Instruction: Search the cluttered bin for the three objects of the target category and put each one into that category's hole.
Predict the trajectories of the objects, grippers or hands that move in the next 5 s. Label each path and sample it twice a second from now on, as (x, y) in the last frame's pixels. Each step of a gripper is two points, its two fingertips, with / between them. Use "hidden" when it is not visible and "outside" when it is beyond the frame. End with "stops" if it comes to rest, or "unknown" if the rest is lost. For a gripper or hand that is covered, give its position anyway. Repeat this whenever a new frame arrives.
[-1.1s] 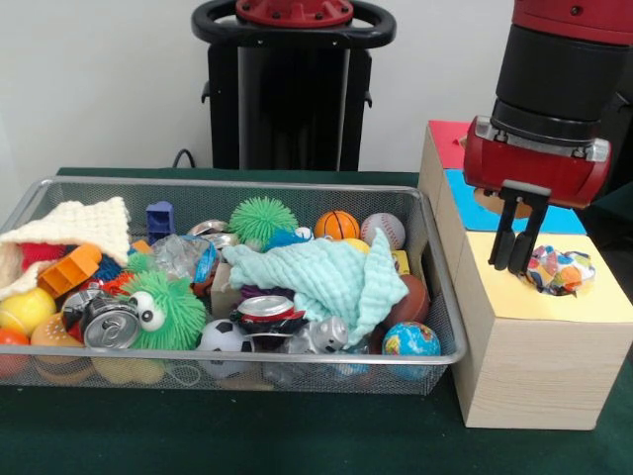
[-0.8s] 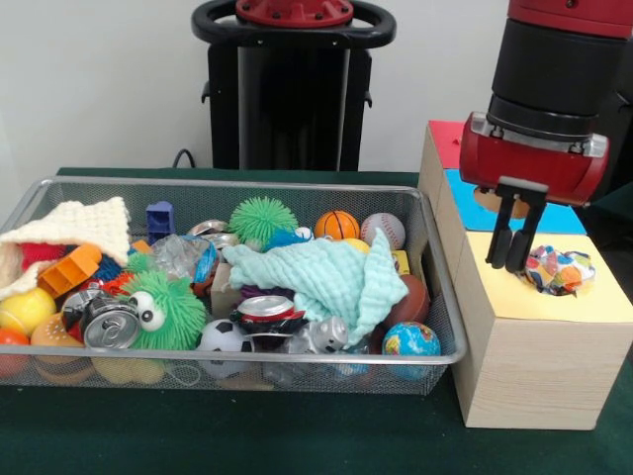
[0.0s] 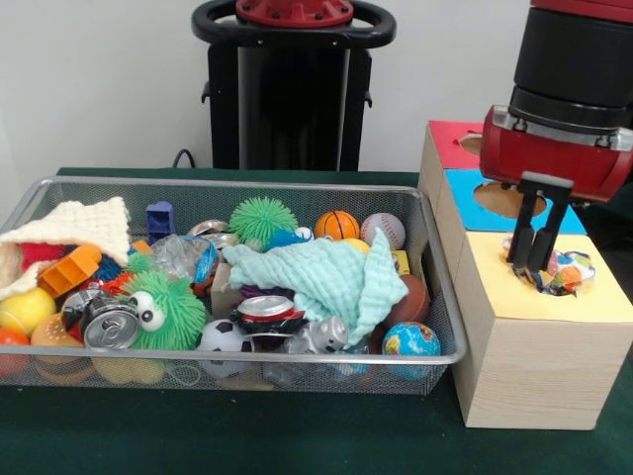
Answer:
gripper: (515, 265)/(515, 265) (534, 258)/(534, 258) (542, 280)/(542, 280) (556, 301)/(556, 301) (553, 284)/(553, 284) (553, 261)/(553, 261) (550, 283)/(550, 283) (526, 326)/(526, 326) (531, 319)/(531, 319) (544, 303)/(544, 303) (566, 288)/(566, 288)

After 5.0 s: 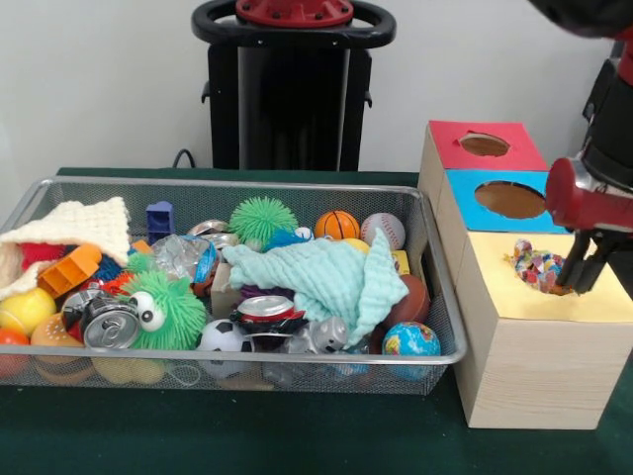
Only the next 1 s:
gripper: (566, 288)/(566, 288) (626, 298)/(626, 298) outside

